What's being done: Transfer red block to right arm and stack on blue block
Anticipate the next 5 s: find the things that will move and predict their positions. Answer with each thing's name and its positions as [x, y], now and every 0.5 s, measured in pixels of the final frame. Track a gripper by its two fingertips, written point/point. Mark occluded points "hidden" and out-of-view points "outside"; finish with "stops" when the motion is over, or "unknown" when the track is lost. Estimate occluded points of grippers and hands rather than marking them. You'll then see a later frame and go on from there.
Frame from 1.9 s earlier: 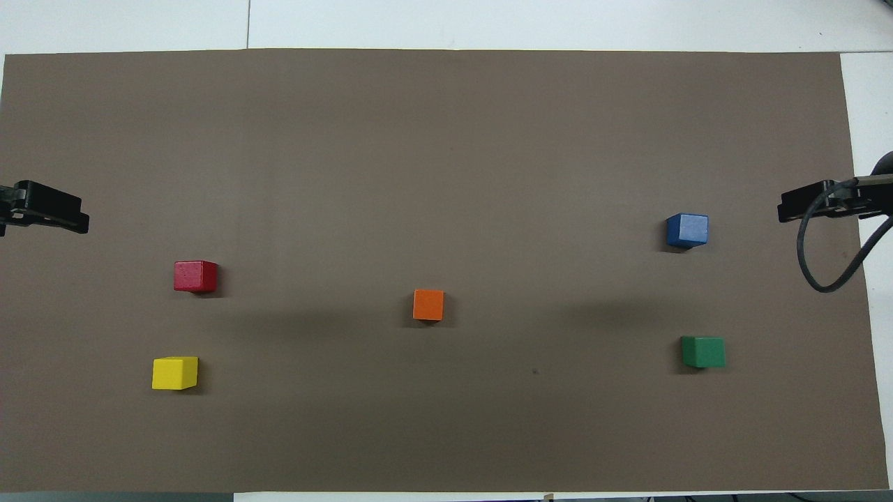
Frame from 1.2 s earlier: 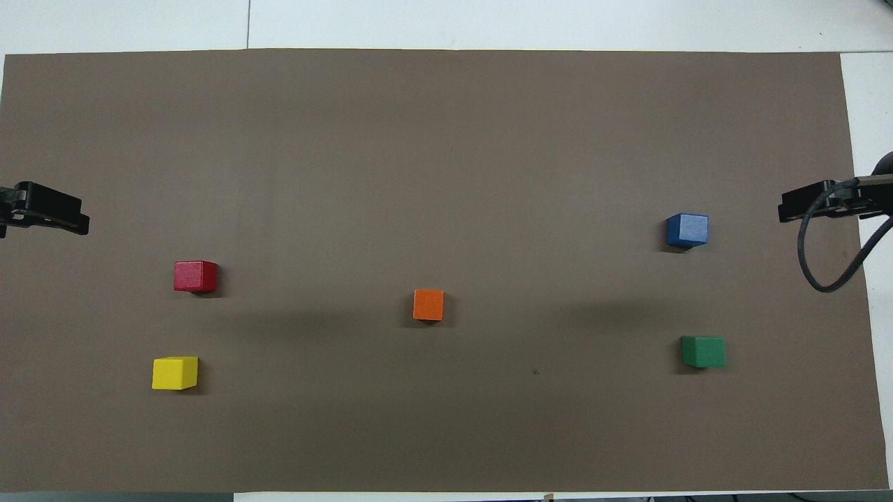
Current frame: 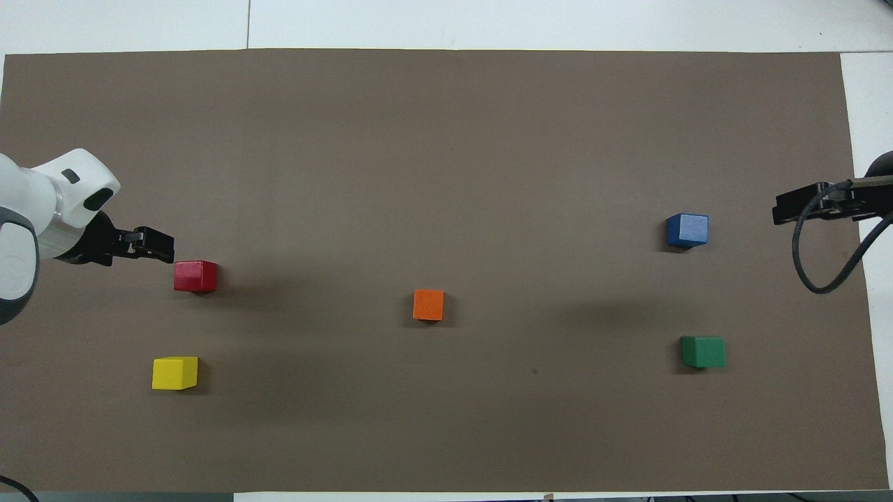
red block: [195, 276] [195, 276] [195, 276] [195, 276] [194, 276] [191, 275] [233, 269] [296, 265] [376, 266] [426, 272] [443, 285]
robot's left gripper: [168, 254]/[110, 258] [200, 269]/[148, 273] [207, 270]/[157, 274] [212, 269]/[162, 274] [212, 272]/[183, 275] [204, 262]/[177, 275] [225, 256]/[207, 289] [308, 244]/[302, 288] [383, 245]/[385, 288] [429, 249]/[435, 294] [452, 265]/[458, 312]
robot's right gripper: [853, 213]/[779, 215] [764, 213]/[709, 219] [712, 234]/[684, 238] [682, 242]/[686, 238] [621, 219]/[655, 203] [572, 263]/[612, 242] [550, 276]/[596, 257] [500, 279]/[546, 264] [470, 282]/[514, 269] [454, 280]/[495, 267] [433, 278]/[472, 266]

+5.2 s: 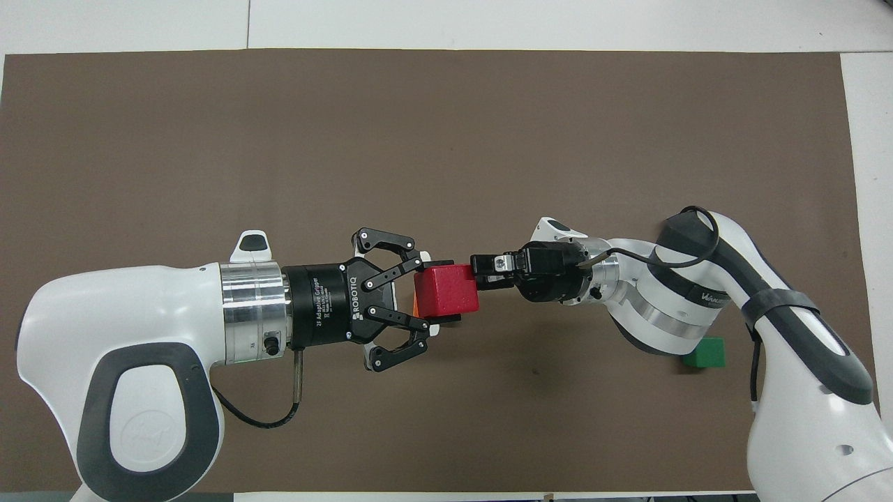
red block: [446, 290] [451, 284] [456, 280] [456, 280] [455, 277] [455, 269] [468, 265] [536, 244] [596, 232] [666, 217] [722, 227]
robot's left gripper: [451, 266]/[457, 312] [456, 259]/[465, 305] [459, 255]/[469, 300] [459, 254]/[468, 299] [456, 250]/[467, 298] [418, 223]/[437, 299] [342, 220]/[353, 294] [244, 249]/[241, 316] [204, 269]/[174, 322] [168, 268]/[113, 303] [147, 263]/[77, 281]
robot's right gripper: [433, 277]/[472, 265] [433, 274]/[472, 262] [432, 270]/[462, 261] [431, 267]/[453, 260] [430, 264]/[452, 257] [430, 256]/[450, 248] [443, 254]/[455, 248] [519, 234]/[519, 226] [585, 217]/[571, 205] [670, 207]/[639, 199] [734, 216]/[697, 212]

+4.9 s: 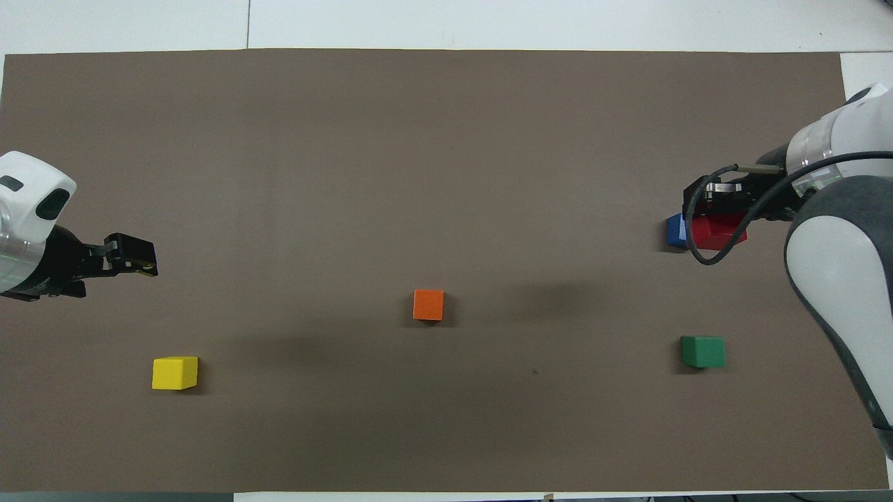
red block: [717, 229] [736, 220] [725, 212] [718, 215] [715, 217] [710, 221] [704, 226] stops
robot's left gripper: [150, 267]/[82, 287] [141, 228]/[71, 245] [150, 237]/[77, 250] [139, 245]/[67, 261] [153, 241]/[81, 255] [150, 235]/[77, 249] [143, 233]/[69, 248] [143, 232]/[70, 247] [141, 232]/[67, 247] stops
robot's right gripper: [726, 216]/[689, 212] [748, 205]/[710, 200] [737, 201]/[703, 196] [736, 204]/[704, 197] [725, 209]/[695, 202] [718, 213]/[689, 208] [715, 216]/[686, 212] [714, 218]/[684, 214] [714, 219]/[683, 214] [726, 220]/[676, 213] [741, 202]/[686, 196]

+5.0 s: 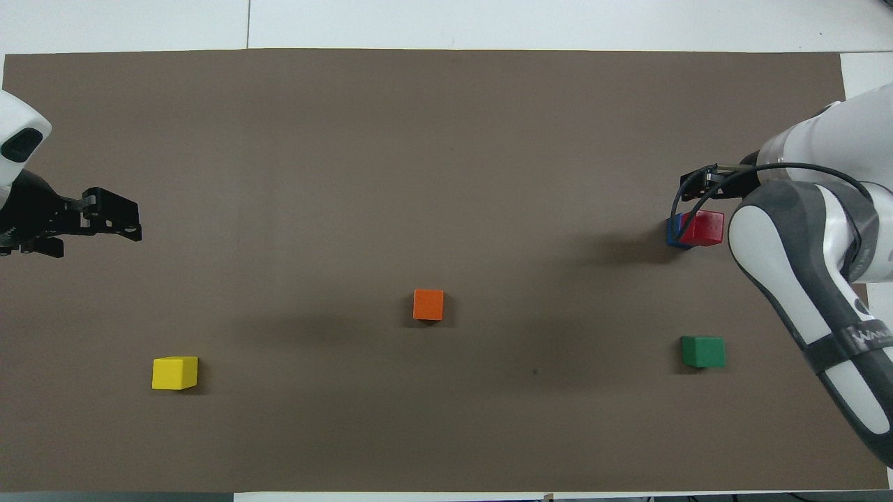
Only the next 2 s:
robot's right gripper: [743, 200]/[687, 194] [784, 224]/[719, 216] [828, 222]/[756, 219] [837, 221]/[764, 219] [845, 220]/[772, 219]

